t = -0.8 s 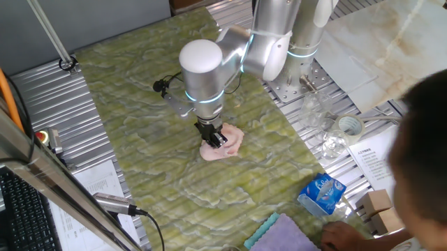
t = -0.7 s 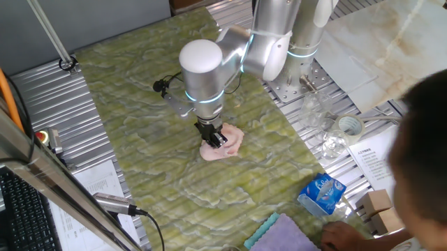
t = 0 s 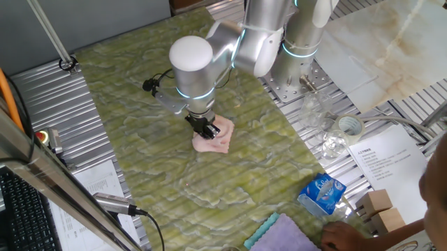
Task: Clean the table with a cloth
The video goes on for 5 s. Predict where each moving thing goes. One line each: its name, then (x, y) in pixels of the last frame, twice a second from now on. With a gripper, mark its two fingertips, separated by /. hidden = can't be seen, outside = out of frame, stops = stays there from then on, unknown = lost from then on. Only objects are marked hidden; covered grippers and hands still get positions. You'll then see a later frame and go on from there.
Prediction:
pink cloth: (213, 135) (211, 127) (210, 120) (209, 114) (209, 106) (208, 99) (205, 95) (201, 91) (196, 93) (196, 94) (197, 97)
black robot gripper: (213, 137)/(208, 135) (212, 129)/(207, 127) (211, 121)/(206, 119) (212, 115)/(206, 114) (212, 106)/(206, 106) (210, 98)/(204, 99) (208, 93)/(202, 95) (205, 89)/(200, 92) (200, 91)/(195, 93) (201, 91)/(193, 95) (207, 90)/(188, 96)

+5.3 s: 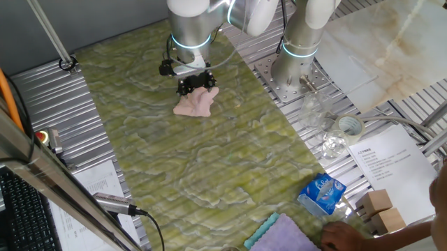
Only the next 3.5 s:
black robot gripper: (210, 90)/(183, 96) (208, 89)/(185, 90) (206, 89)/(186, 84) (199, 88)/(188, 81) (195, 87)/(189, 80) stops

